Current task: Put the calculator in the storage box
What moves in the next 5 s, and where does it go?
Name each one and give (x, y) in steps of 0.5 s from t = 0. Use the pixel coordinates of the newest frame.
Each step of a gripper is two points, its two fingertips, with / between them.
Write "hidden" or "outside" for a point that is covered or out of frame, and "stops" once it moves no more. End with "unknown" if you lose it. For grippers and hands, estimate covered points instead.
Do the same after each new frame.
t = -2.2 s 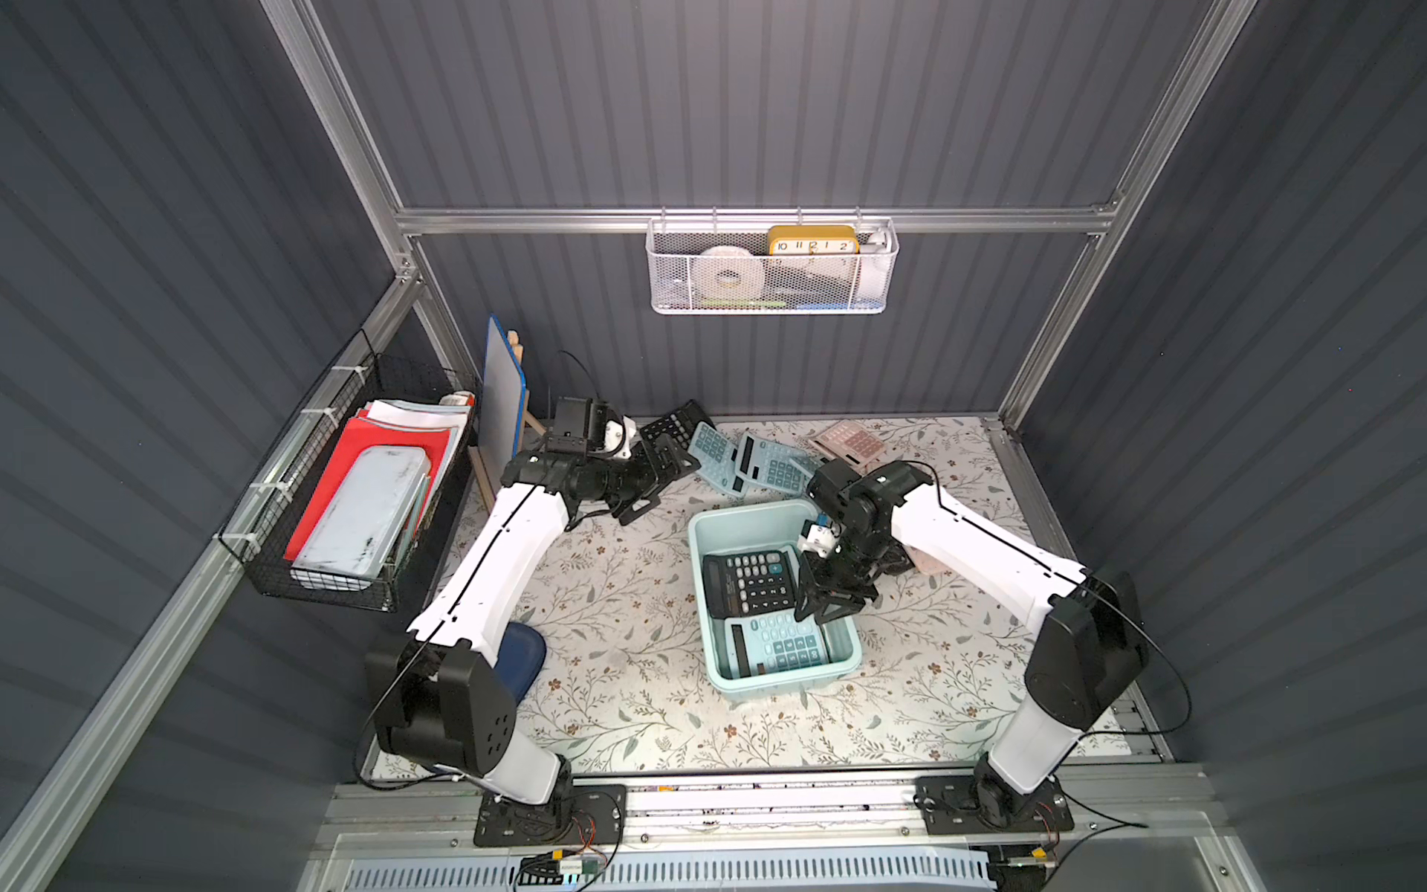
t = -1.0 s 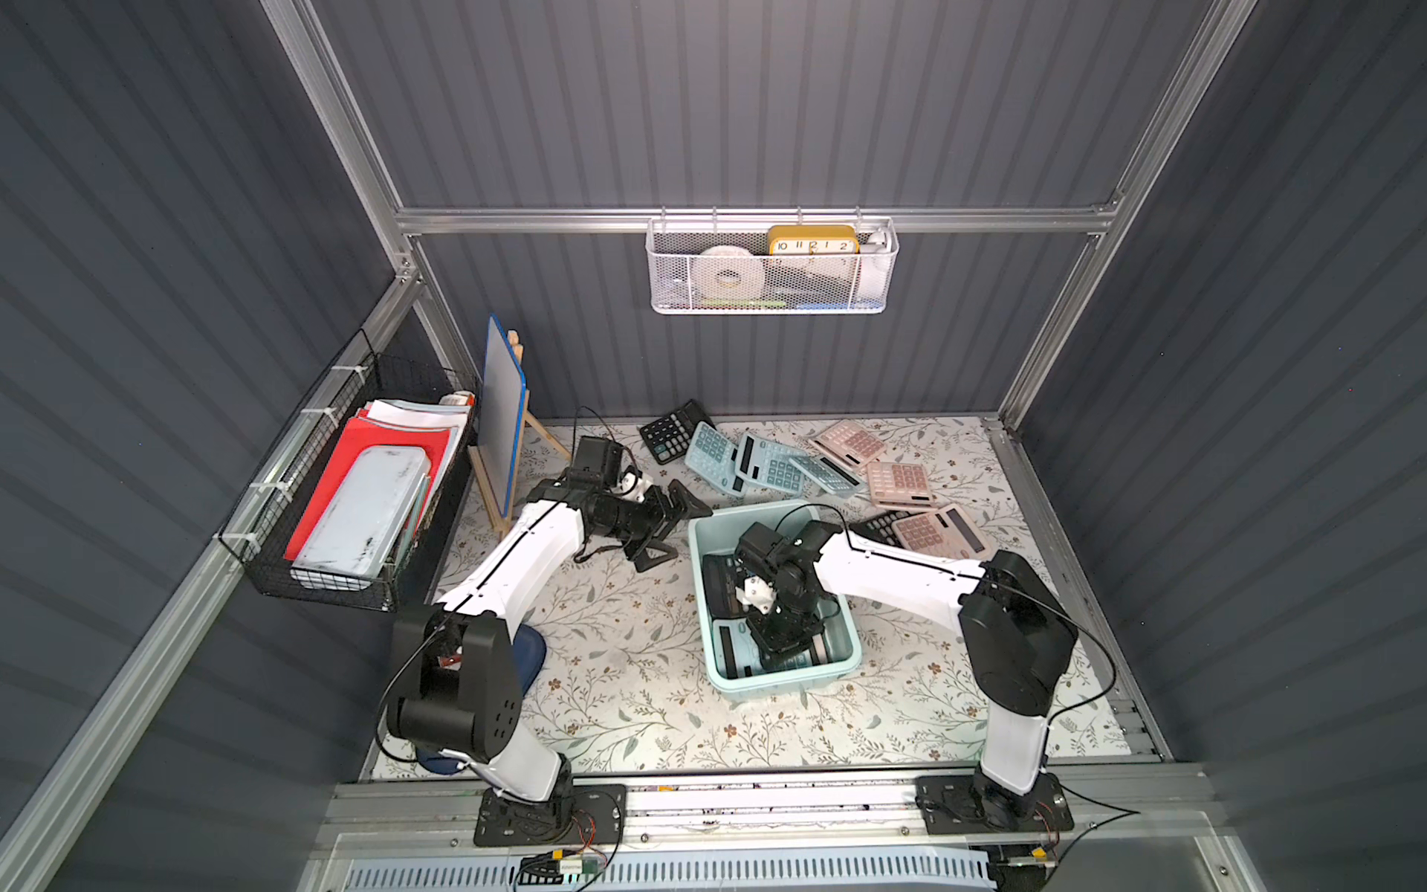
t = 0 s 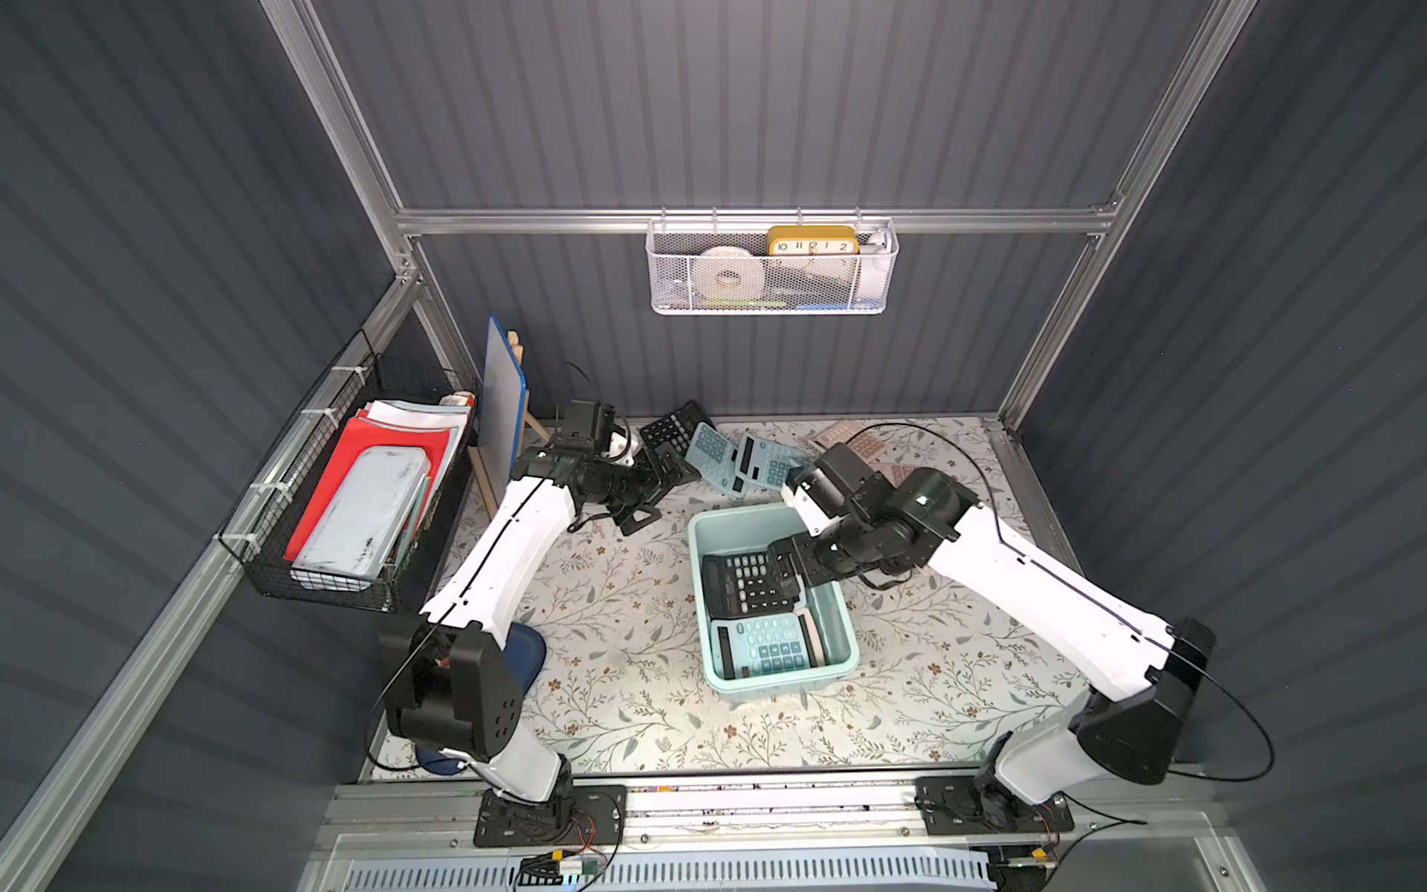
mint plastic storage box: (771, 595) (771, 595) (771, 595) (736, 594) (722, 593) stops
black calculator: (749, 582) (749, 582) (749, 582) (727, 579) stops
light blue calculator: (763, 644) (763, 644) (763, 644) (729, 641) (716, 640) stops
left gripper: (691, 475)/(660, 517) (693, 482)/(658, 522) (705, 495)/(667, 537) (690, 492)/(654, 534) (678, 485)/(639, 529) stops
right gripper: (769, 546)/(789, 589) (832, 553)/(883, 575) (805, 573)/(850, 595) (789, 564)/(835, 584) (836, 533)/(879, 562) (917, 508)/(950, 551) (979, 500)/(1001, 551) (979, 508)/(997, 555) (941, 522)/(968, 564) (943, 537)/(961, 573) (961, 531)/(979, 566)

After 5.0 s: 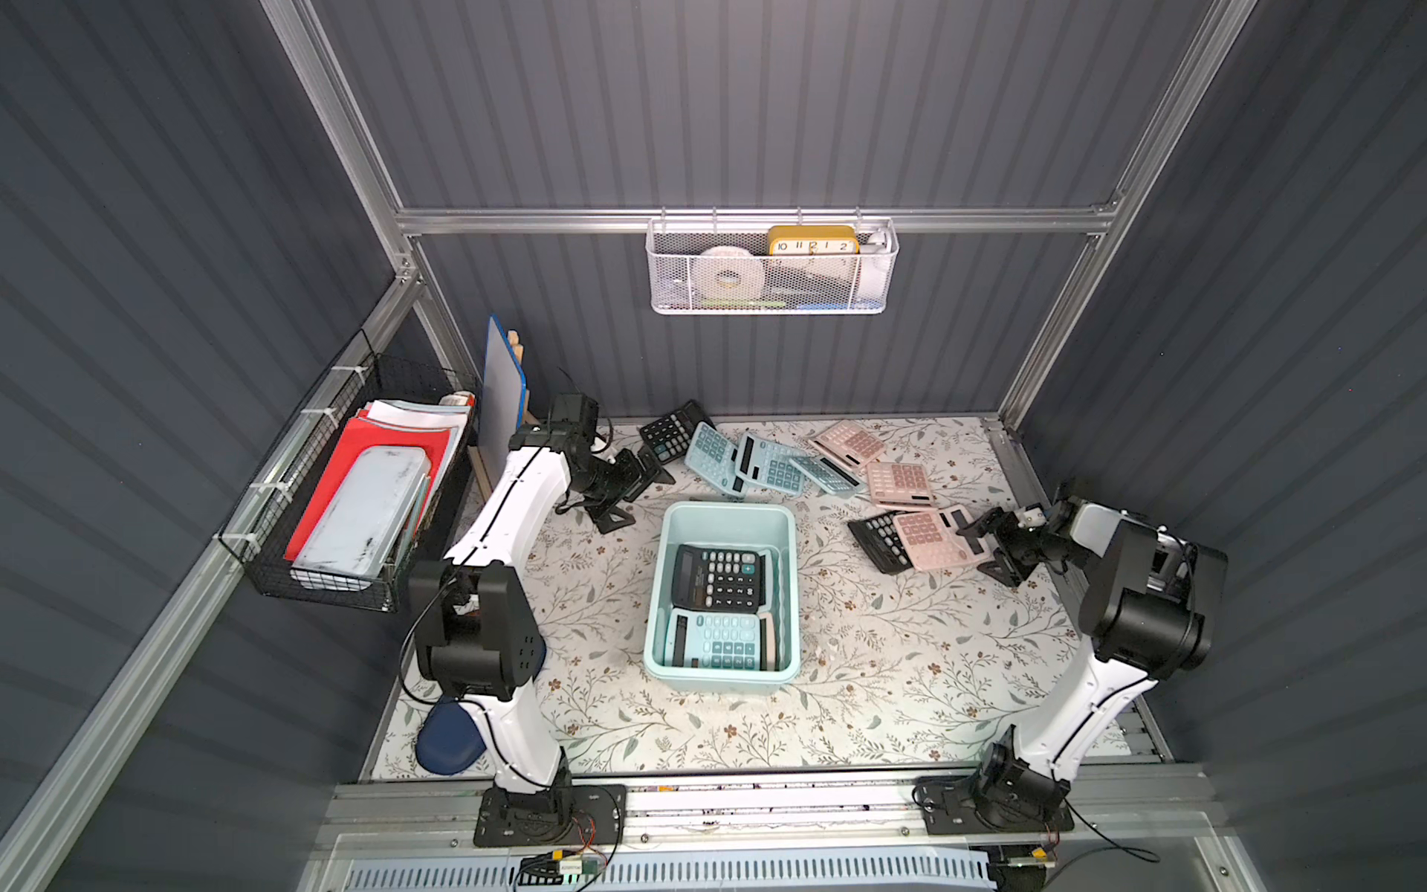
pink calculator: (939, 537) (939, 537) (930, 526) (919, 533) (894, 521) (848, 520) (796, 534) (753, 545) (731, 556) stops
left gripper: (673, 479)/(633, 520) (673, 479)/(633, 520) (673, 479)/(633, 522) (673, 482)/(633, 522) (674, 487)/(636, 528) (675, 490)/(637, 532) (677, 496)/(639, 538) stops
right gripper: (961, 531)/(979, 566) (970, 526)/(990, 557) (963, 526)/(972, 537) (954, 535)/(963, 546) (935, 524)/(942, 536) (892, 519)/(899, 530) (837, 524)/(844, 537) (784, 521)/(791, 540) (751, 529)/(757, 547) (740, 542)/(749, 557) (738, 542)/(747, 557)

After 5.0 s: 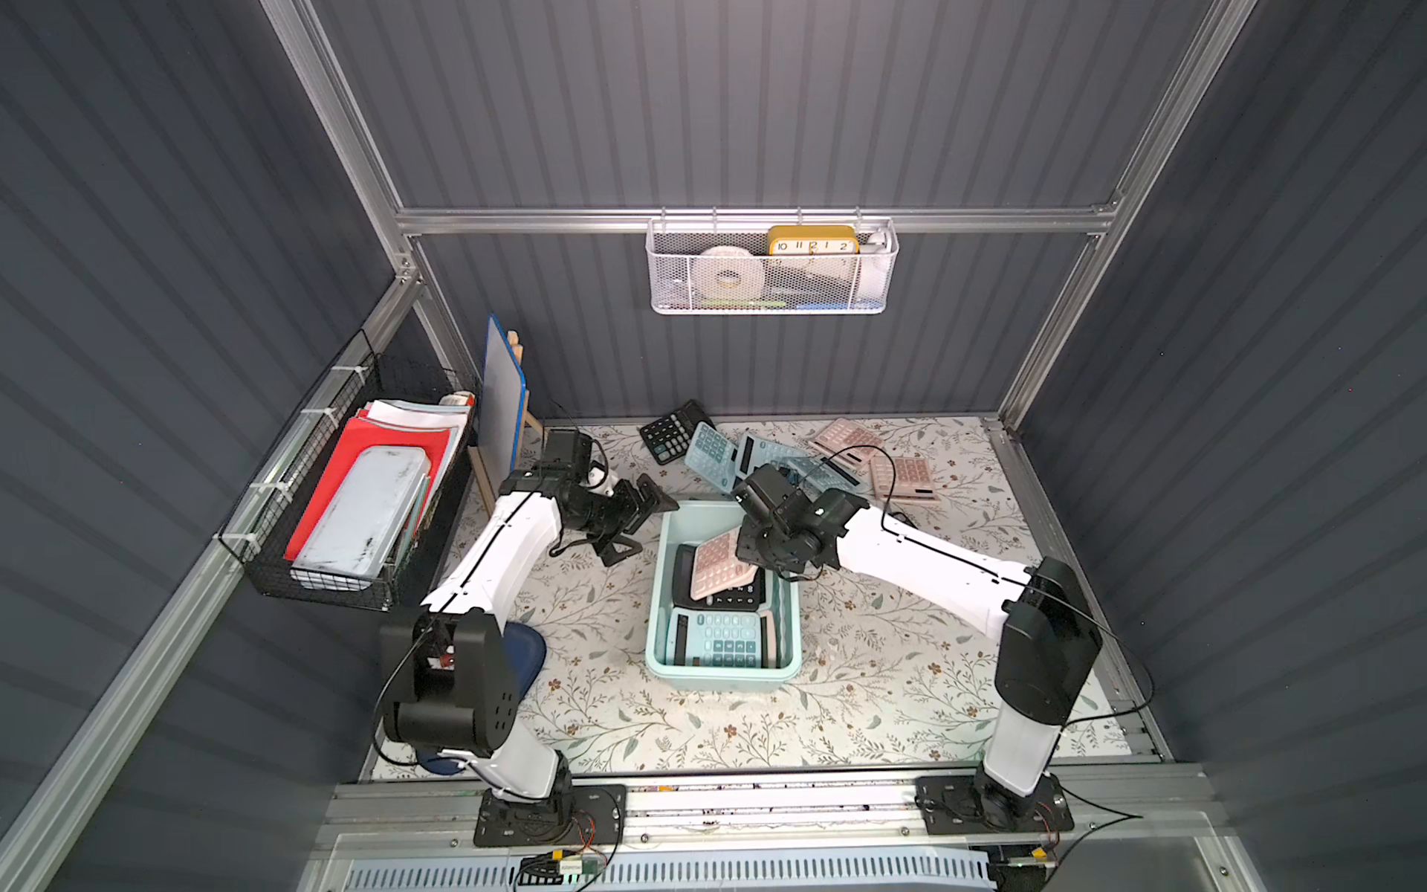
left gripper: (678, 506)/(642, 549) (678, 506)/(642, 549) (676, 513)/(638, 555) (671, 506)/(633, 551) (664, 483)/(630, 525) (660, 459)/(629, 500) (675, 442)/(649, 479) (685, 433)/(664, 467) (699, 428)/(683, 457) (703, 447)/(687, 463) (695, 449)/(685, 459)
right gripper: (738, 542)/(747, 557) (747, 542)/(778, 562) (774, 526)/(823, 540) (792, 540)/(841, 549) (796, 526)/(844, 542) (798, 515)/(845, 537) (795, 519)/(837, 549) (808, 517)/(848, 549) (802, 517)/(842, 551) (798, 519)/(838, 553) (797, 526)/(837, 563)

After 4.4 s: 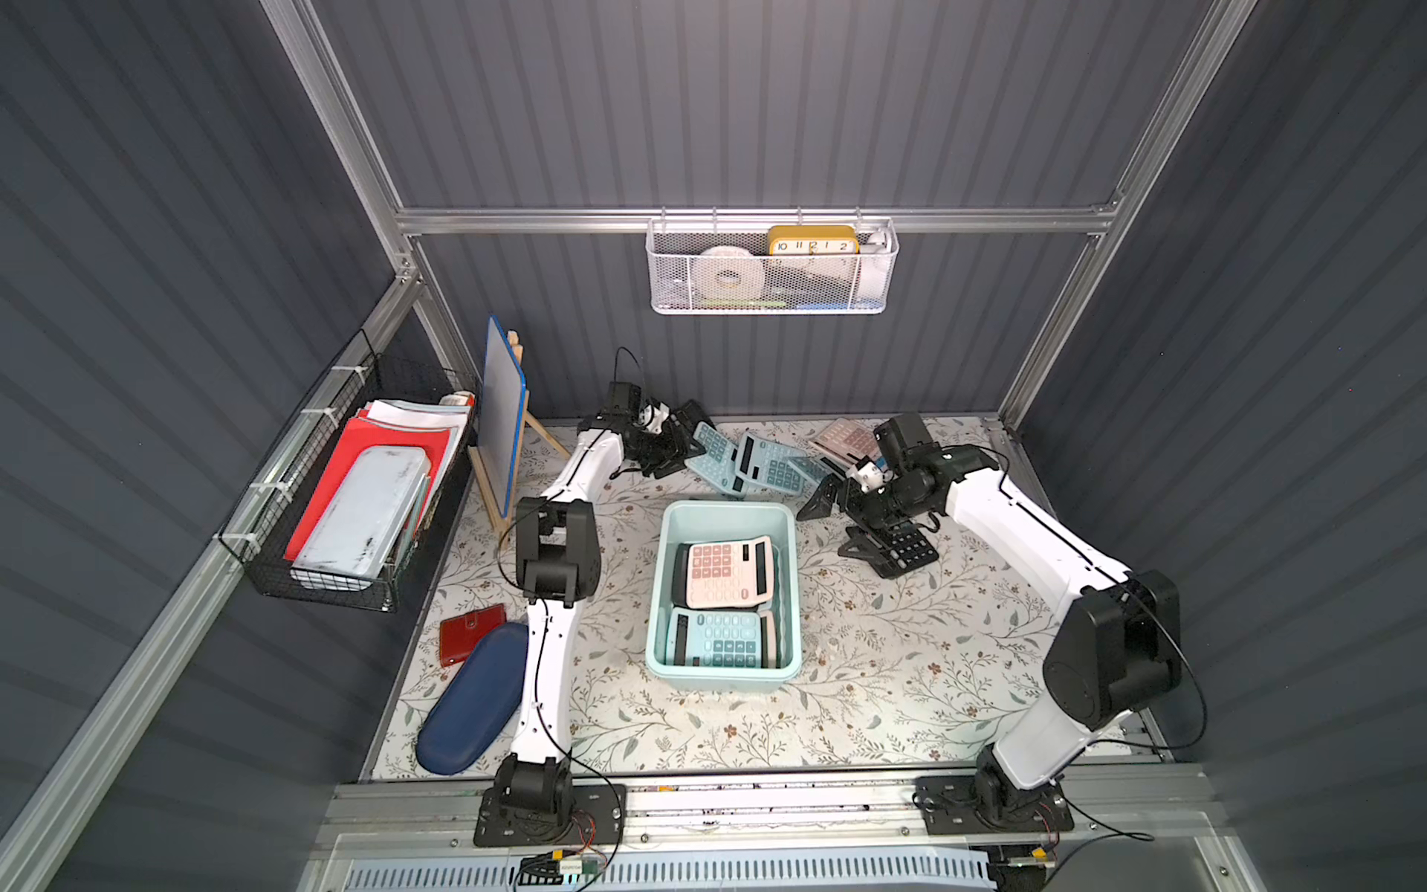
light blue calculator: (718, 459) (712, 457) (705, 438) (712, 417) (727, 416) (753, 422) (760, 438) (767, 461) (767, 479) (768, 502) (771, 562)
left gripper: (705, 446)/(687, 464) (696, 449)/(685, 460) (687, 435)/(680, 442) (693, 417)/(686, 423) (707, 415)/(700, 423) (731, 420)/(723, 430) (736, 436)/(727, 445) (741, 461)/(732, 470) (737, 479)/(730, 487) (729, 479)/(704, 507) (709, 479)/(662, 522)
right gripper: (798, 517)/(838, 551) (797, 524)/(837, 561) (802, 526)/(841, 564) (819, 524)/(858, 562) (846, 521)/(883, 561) (863, 515)/(896, 558) (862, 484)/(878, 524) (829, 456)/(838, 494) (812, 458)/(820, 490) (811, 483)/(818, 501) (812, 535)/(818, 546)

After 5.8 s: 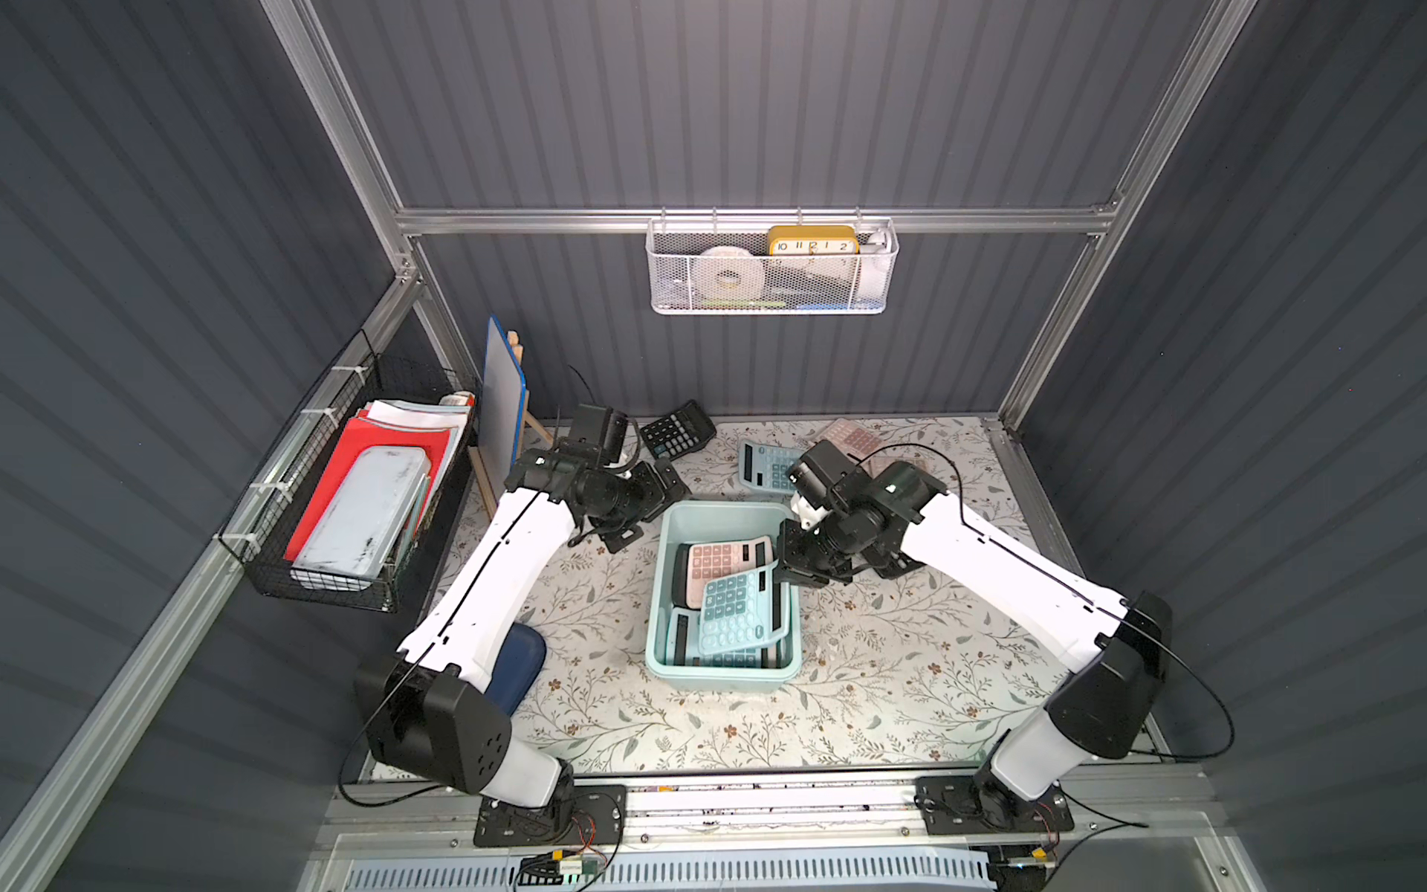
left gripper: (689, 493)/(642, 535) (689, 499)/(641, 540) (689, 502)/(640, 542) (689, 502)/(640, 542) (695, 514)/(654, 556) (706, 519)/(664, 562) (699, 468)/(654, 508) (717, 435)/(682, 467) (718, 445)/(689, 474) (729, 446)/(704, 473) (742, 446)/(719, 471)
right gripper: (776, 569)/(785, 580) (767, 582)/(777, 592) (766, 595)/(782, 602) (771, 606)/(797, 610) (792, 557)/(819, 565) (846, 528)/(873, 552) (847, 508)/(880, 534) (849, 502)/(885, 529) (854, 506)/(889, 533) stops

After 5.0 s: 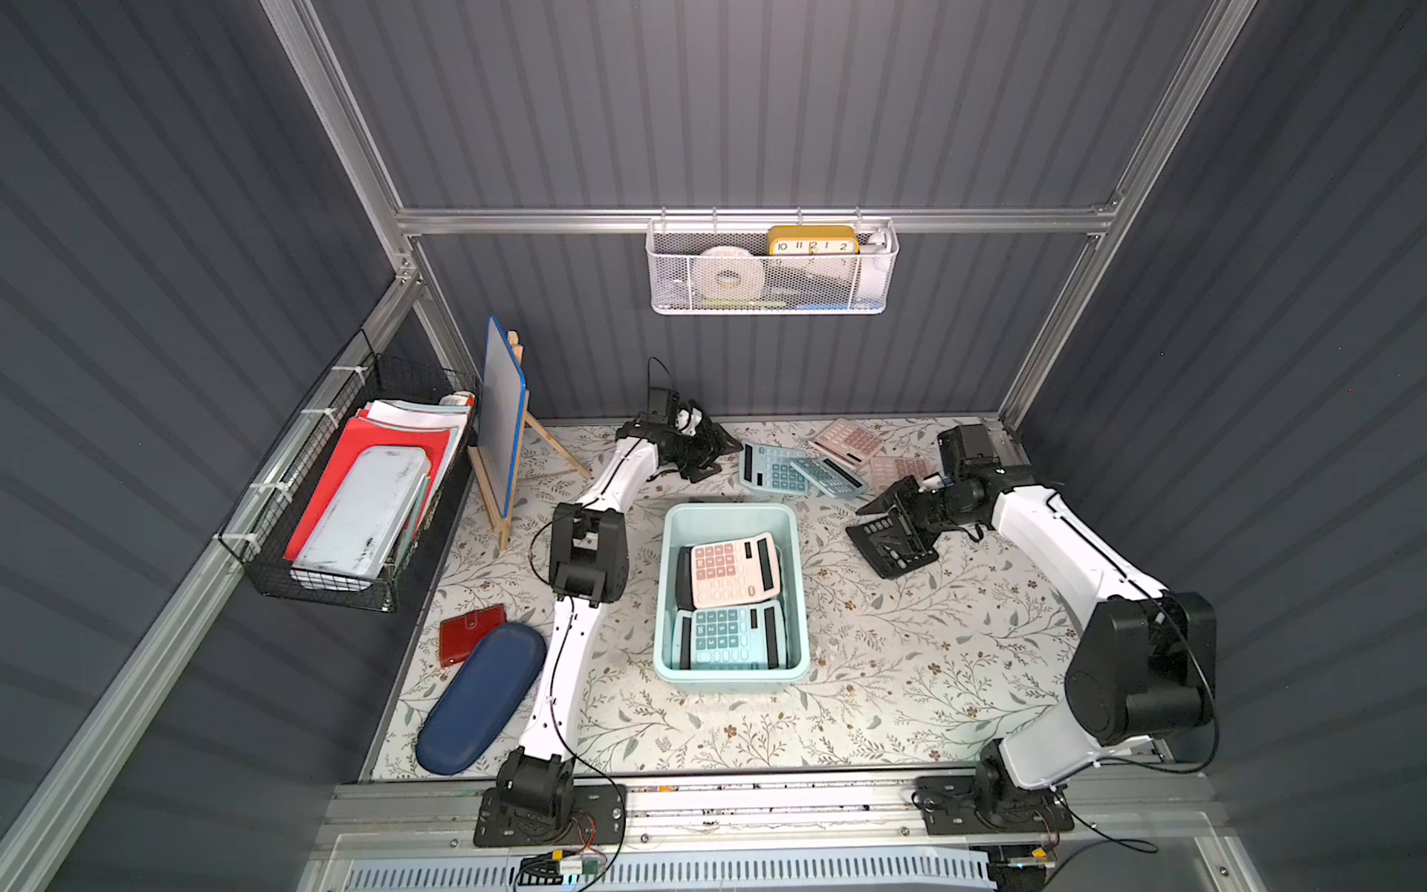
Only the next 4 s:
light blue calculator: (776, 468) (778, 468) (768, 450) (756, 428) (763, 447) (768, 478) (764, 496) (750, 524) (732, 544)
left gripper: (742, 446)/(720, 471) (746, 455)/(737, 471) (738, 440)/(732, 451) (726, 420)/(722, 429) (726, 441)/(721, 450) (730, 472)/(724, 481) (731, 476)/(711, 498) (721, 468)/(678, 507) (705, 476)/(658, 513)
right gripper: (856, 513)/(890, 540) (860, 526)/(891, 553) (859, 512)/(889, 544) (856, 491)/(883, 528) (846, 468)/(858, 506) (820, 471)/(832, 500) (798, 490)/(811, 504) (780, 514)/(792, 525) (759, 533)/(770, 544)

